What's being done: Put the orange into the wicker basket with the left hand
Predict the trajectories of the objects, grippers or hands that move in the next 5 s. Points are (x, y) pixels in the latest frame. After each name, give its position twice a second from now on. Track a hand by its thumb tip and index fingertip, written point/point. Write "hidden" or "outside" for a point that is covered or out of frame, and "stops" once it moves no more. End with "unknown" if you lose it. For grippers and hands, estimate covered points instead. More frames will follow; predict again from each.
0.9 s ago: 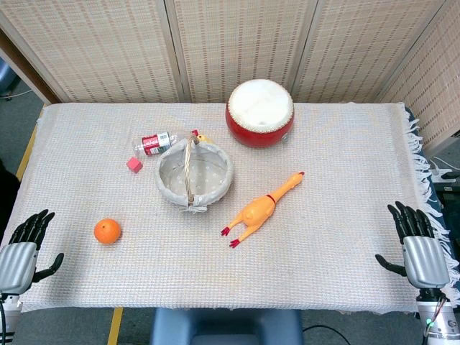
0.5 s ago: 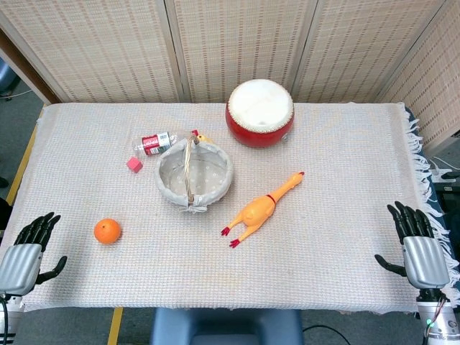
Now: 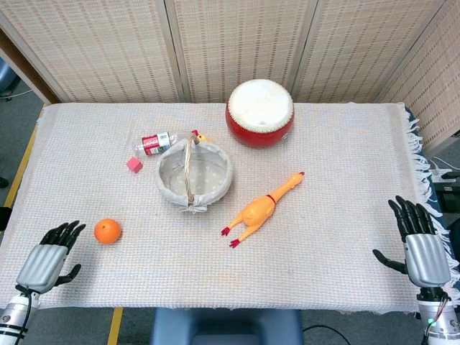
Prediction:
orange: (107, 231) (107, 231) (108, 231) (108, 231) (102, 225) (123, 205) (172, 186) (196, 176) (199, 183) (209, 184) (211, 185)
left robot hand: (79, 265)/(85, 226) (98, 262)/(110, 224) (104, 250)/(117, 215) (108, 246)/(120, 214) (104, 237)/(112, 210) (127, 218)/(131, 189) (174, 200)/(181, 171) (197, 188)/(204, 160) (192, 188)/(198, 158) (161, 184)/(166, 148) (102, 214)/(100, 175)

